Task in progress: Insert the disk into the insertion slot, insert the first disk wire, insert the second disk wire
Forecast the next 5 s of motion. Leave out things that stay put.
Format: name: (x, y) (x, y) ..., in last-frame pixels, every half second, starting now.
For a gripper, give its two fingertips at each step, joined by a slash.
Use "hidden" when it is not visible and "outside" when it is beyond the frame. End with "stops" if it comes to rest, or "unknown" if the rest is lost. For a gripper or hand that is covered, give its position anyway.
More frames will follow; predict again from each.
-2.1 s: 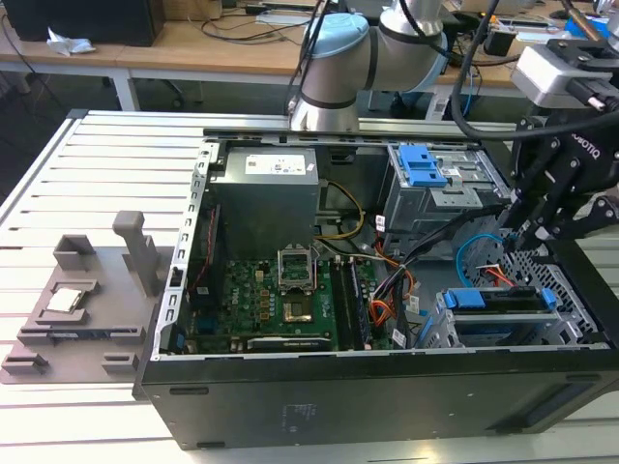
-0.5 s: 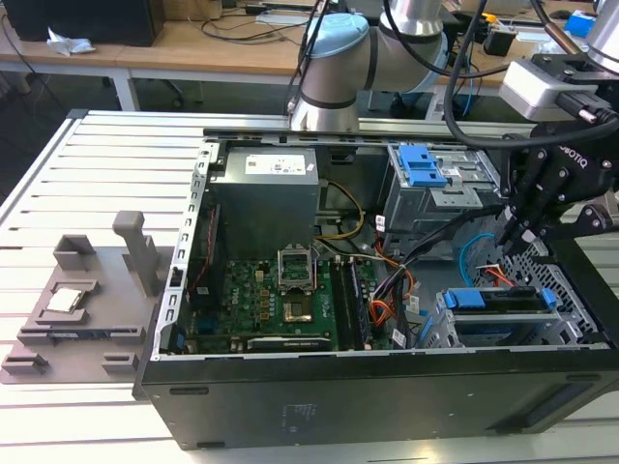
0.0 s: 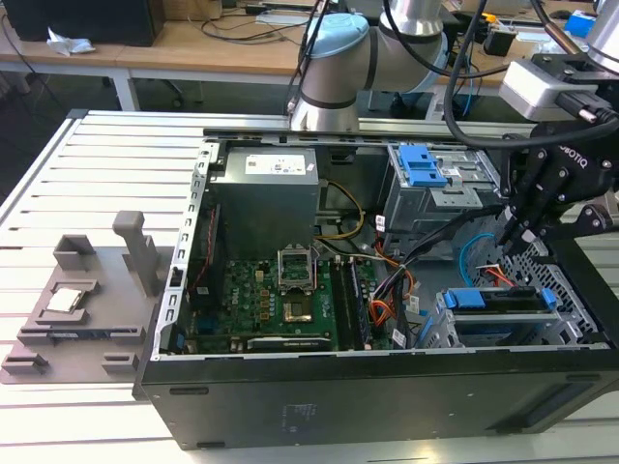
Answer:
blue SATA cable: (472, 248) (473, 250) (474, 253) (475, 256) (476, 258) (476, 259) stops
gripper: (507, 242)/(511, 247) (507, 243)/(511, 247) (511, 251)/(514, 256) (514, 258)/(518, 263) (515, 262)/(519, 267) (516, 265)/(520, 270) (517, 269)/(521, 274) (517, 272)/(521, 277) (515, 275)/(519, 280) (513, 278)/(517, 283) (510, 277)/(513, 282)

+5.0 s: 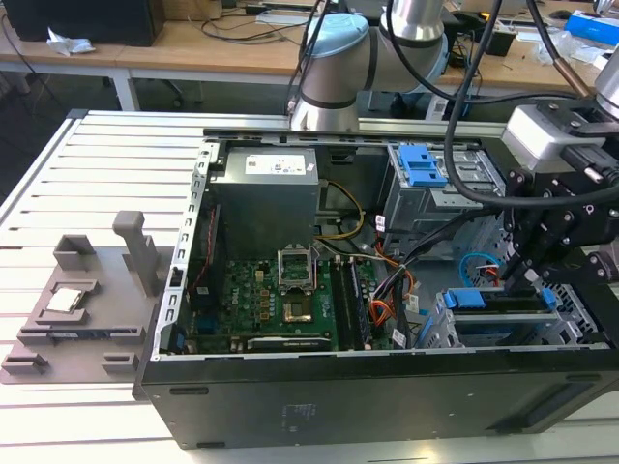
gripper: (510, 277)/(513, 282) (509, 277)/(512, 283) (507, 278)/(510, 283) (506, 280)/(509, 285) (503, 280)/(506, 285) (502, 282)/(504, 287) (501, 283)/(503, 288) (500, 284)/(503, 289) (500, 286)/(502, 291) (498, 284)/(503, 295) (501, 280)/(506, 291)

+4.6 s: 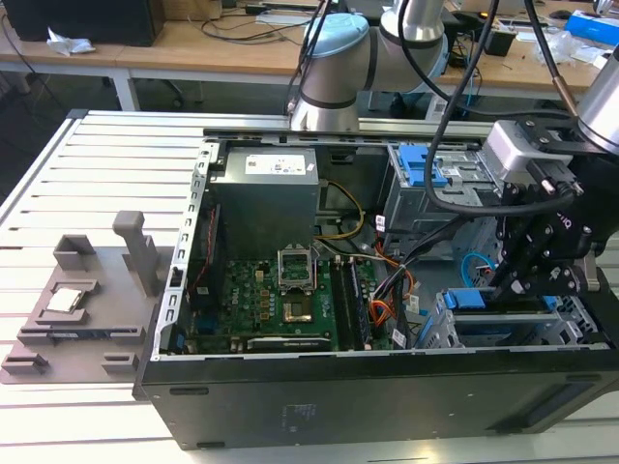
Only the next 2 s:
gripper: (498, 283)/(504, 295) (502, 277)/(508, 289) (512, 262)/(518, 274) (519, 257)/(519, 258) (519, 257)/(520, 257)

